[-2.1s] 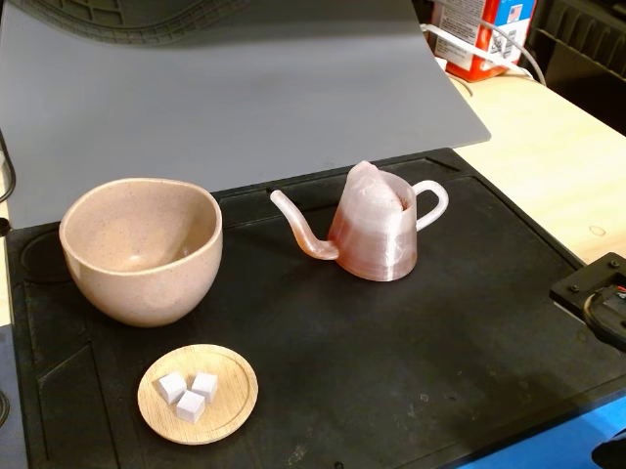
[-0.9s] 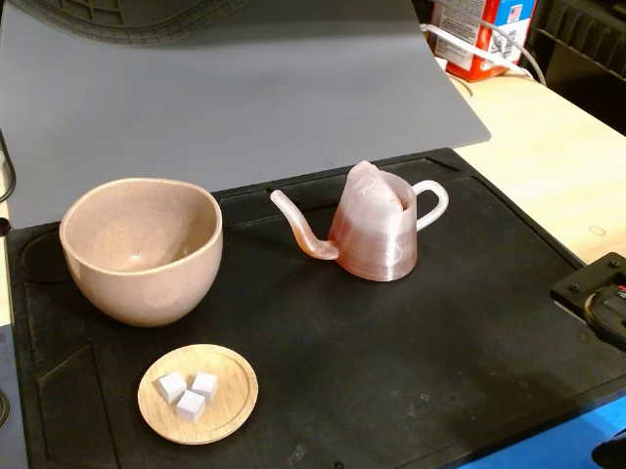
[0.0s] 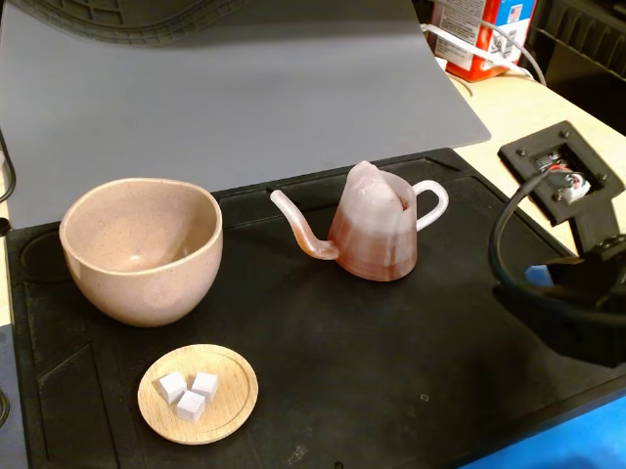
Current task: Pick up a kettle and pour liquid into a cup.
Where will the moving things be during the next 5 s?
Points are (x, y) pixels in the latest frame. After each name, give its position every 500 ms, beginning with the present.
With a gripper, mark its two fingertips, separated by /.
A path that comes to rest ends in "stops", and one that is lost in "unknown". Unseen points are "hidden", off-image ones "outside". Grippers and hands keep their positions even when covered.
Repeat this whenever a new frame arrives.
translucent pink kettle: (370, 226) (370, 226) (371, 224) (374, 219) (374, 218) (350, 152) (305, 111) (314, 145) (308, 149) (310, 148) (301, 141)
gripper: (503, 271)/(483, 276) (448, 198)/(428, 209) (424, 184)/(395, 199) (440, 175)/(434, 178) (442, 174)/(439, 176) (426, 110)/(422, 111) (380, 72)/(376, 74) (377, 69)/(374, 72) (343, 44)/(341, 49) (342, 44)/(341, 49) (372, 43)/(370, 46)

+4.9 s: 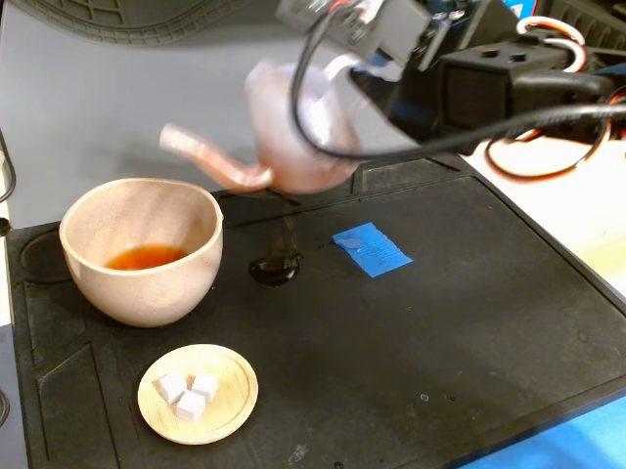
translucent pink kettle: (292, 133) (337, 172) (373, 203) (373, 205) stops
gripper: (354, 45)/(351, 48) (435, 129)/(432, 131) (436, 167)/(433, 169) (433, 156)/(431, 158) (432, 150)/(430, 152) (427, 152)/(411, 169) (427, 166)/(410, 184) (447, 180)/(429, 199) (502, 112)/(501, 112) (543, 140)/(543, 140) (565, 264)/(565, 264)

